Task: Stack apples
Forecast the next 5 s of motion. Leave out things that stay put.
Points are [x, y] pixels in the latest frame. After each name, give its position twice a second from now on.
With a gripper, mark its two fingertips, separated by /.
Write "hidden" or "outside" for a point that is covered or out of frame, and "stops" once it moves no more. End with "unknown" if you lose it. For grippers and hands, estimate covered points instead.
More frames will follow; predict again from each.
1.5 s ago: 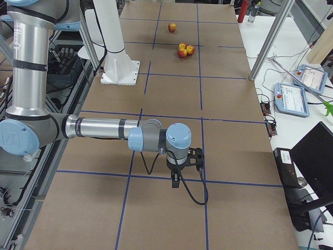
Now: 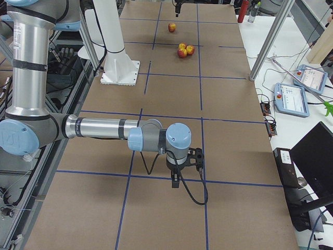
red-yellow apple: [172, 27] [172, 27] [172, 27] [172, 27] [172, 27] [174, 28] [176, 29] [179, 31] [181, 36] [184, 42] [184, 43]
right gripper: [177, 17]/[177, 14] [175, 20]/[176, 17] [173, 24]/[174, 20] [171, 27]/[172, 24] [172, 29]/[172, 26] [174, 30]/[174, 27] [177, 31]/[177, 28] [179, 33]/[179, 30] [182, 39]/[181, 35] [185, 44]/[184, 40] [185, 46]/[184, 42]

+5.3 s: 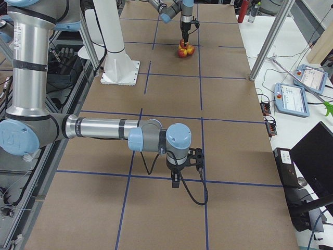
right gripper: [185, 46]/[184, 42] [186, 46]/[184, 41] [186, 42]/[184, 37] [185, 35]/[183, 30] [185, 19]/[182, 15] [184, 5]/[182, 2] outside outside outside outside outside

